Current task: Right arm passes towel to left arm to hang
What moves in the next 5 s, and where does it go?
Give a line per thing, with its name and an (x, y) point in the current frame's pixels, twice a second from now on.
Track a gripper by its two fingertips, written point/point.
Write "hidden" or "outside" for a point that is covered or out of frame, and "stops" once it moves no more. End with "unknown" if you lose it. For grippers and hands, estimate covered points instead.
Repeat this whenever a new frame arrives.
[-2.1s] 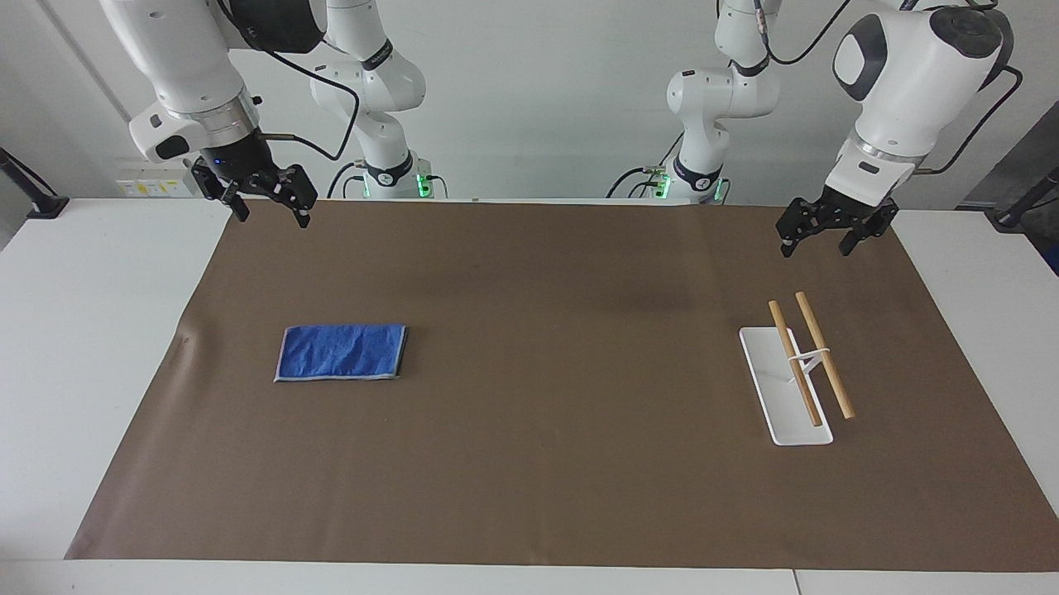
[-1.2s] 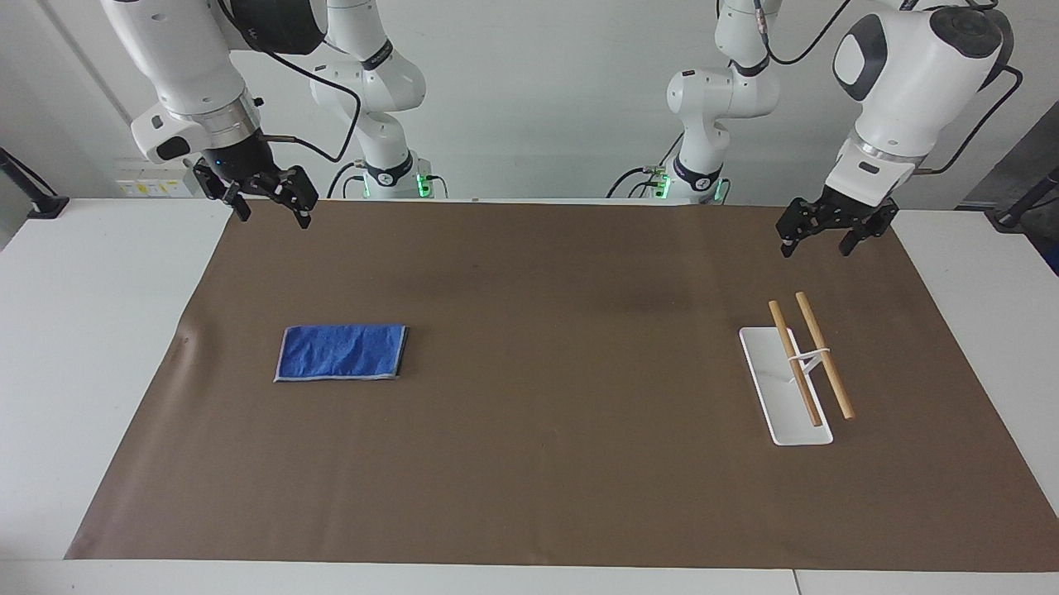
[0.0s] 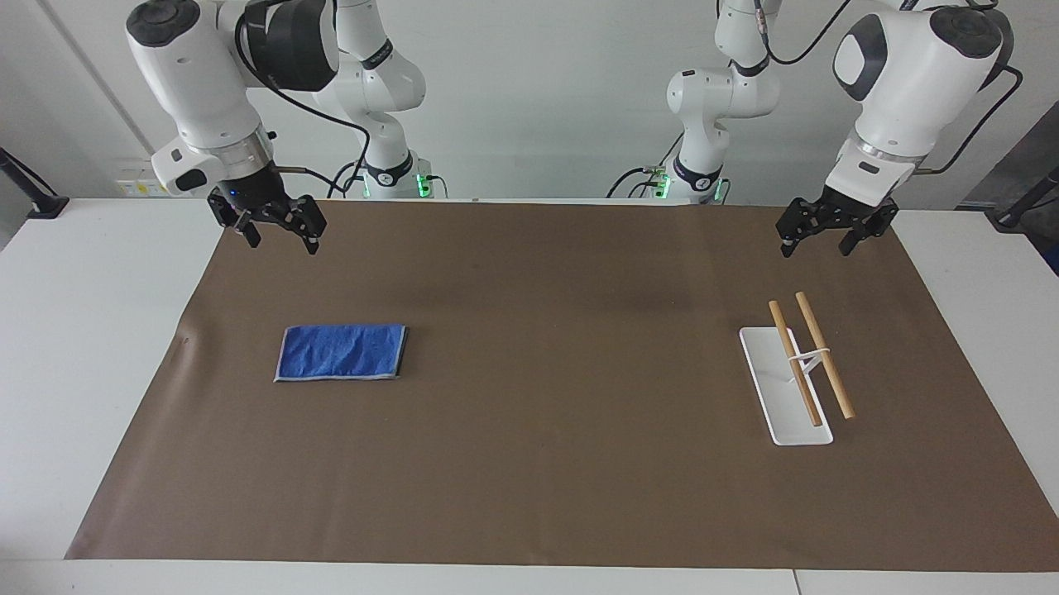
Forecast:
blue towel: (341, 352) (341, 352) (341, 352) (341, 352) (344, 353) (352, 357) (378, 363) (412, 349) (488, 326) (513, 318) (575, 302)
robot's right gripper: (258, 242)/(312, 248) (292, 307)/(342, 308) (306, 350)/(353, 345) (305, 359)/(350, 353) (311, 359)/(350, 354) (333, 361)/(337, 360) (354, 356)/(356, 356) (399, 342)/(401, 342) (472, 320)/(474, 320) (539, 304)/(539, 305) (577, 294)/(577, 295)

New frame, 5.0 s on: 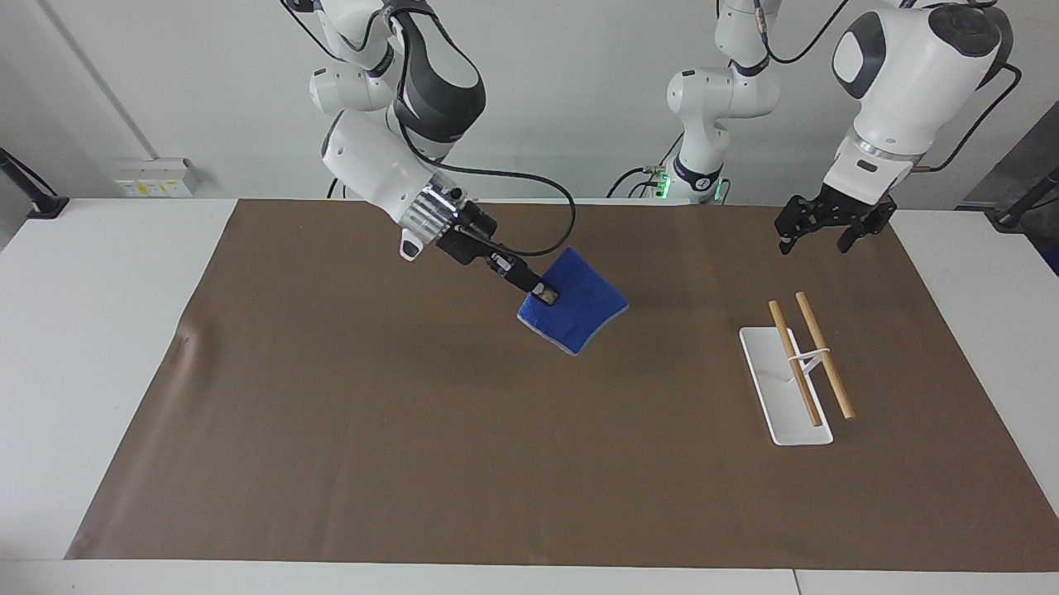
blue towel: (572, 302) (611, 293) (626, 289) (632, 285) (636, 280) (639, 279) (638, 280) (637, 281) (639, 283) (652, 289) (700, 311)
robot's left gripper: (786, 251)/(834, 242) (768, 281)/(778, 256) (721, 292)/(715, 264) (687, 291)/(681, 266) (680, 295)/(671, 272) (667, 298)/(662, 283) (674, 300)/(671, 291) (676, 300)/(675, 296) (678, 299)/(678, 298) (689, 297)/(689, 297) (695, 298)/(695, 298)
robot's right gripper: (574, 295)/(574, 296) (588, 292)/(588, 293) (607, 287)/(607, 288) (612, 284)/(612, 285) (618, 280)/(618, 281) (618, 280)/(618, 281) (618, 280)/(618, 281) (618, 280)/(618, 281) (618, 280)/(618, 281) (602, 287)/(607, 294) (521, 330)/(548, 329)

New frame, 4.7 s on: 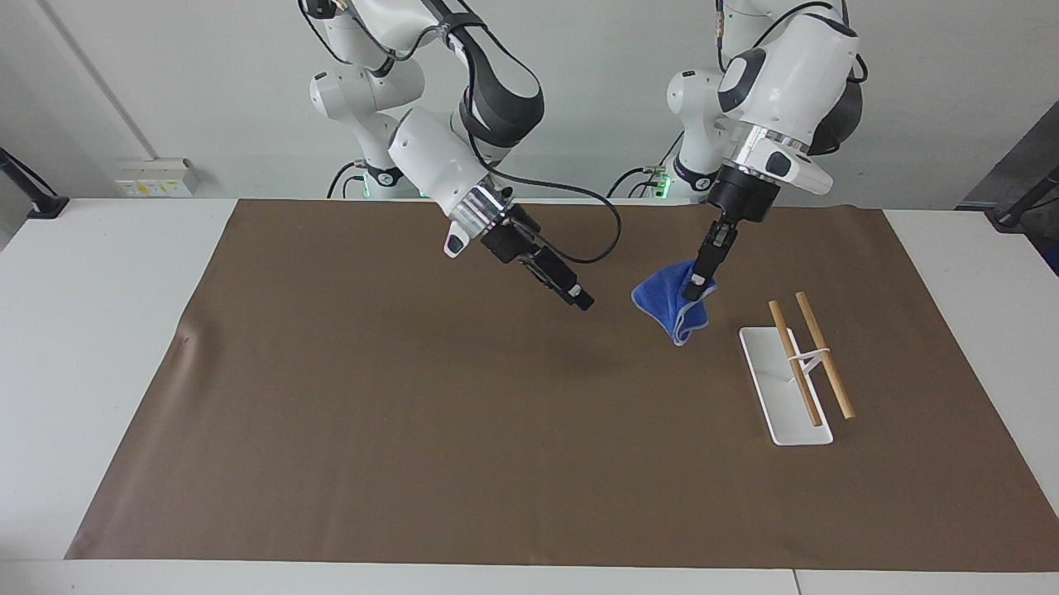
blue towel: (673, 299) (715, 318) (745, 335) (754, 350) (759, 362) (799, 363) (817, 364) (828, 362) (834, 356) (829, 354) (818, 360)
robot's left gripper: (690, 297)/(691, 296) (720, 307)/(720, 306) (782, 341)/(782, 341) (790, 359)/(791, 359) (813, 372)/(814, 372) (851, 371)/(852, 370) (881, 370)/(882, 370) (902, 366)/(903, 365) (890, 356)/(891, 355) (898, 338)/(898, 337) (866, 346)/(866, 346)
robot's right gripper: (578, 301)/(590, 305) (495, 342)/(528, 339) (436, 348)/(484, 343) (362, 322)/(417, 323) (284, 254)/(342, 262) (228, 216)/(288, 223) (236, 216)/(294, 222) stops

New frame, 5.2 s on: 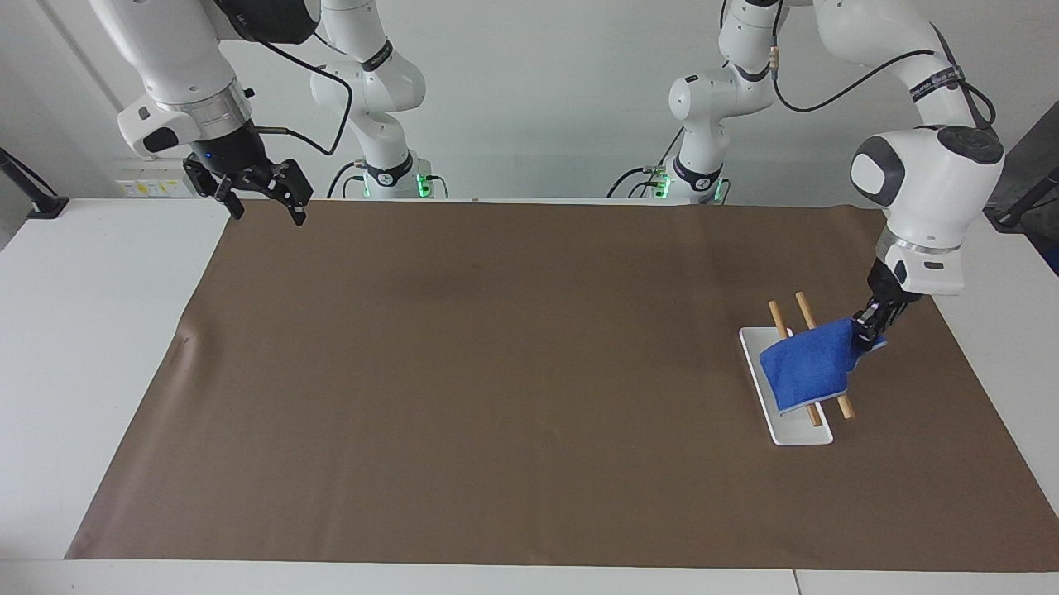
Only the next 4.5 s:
robot's left gripper: (866, 346)/(867, 346) (862, 352)/(862, 352) (859, 354)/(859, 354) (859, 359)/(881, 344) (871, 344)/(895, 330) (840, 298)/(872, 290) (825, 263)/(862, 259) (792, 261)/(839, 256) stops

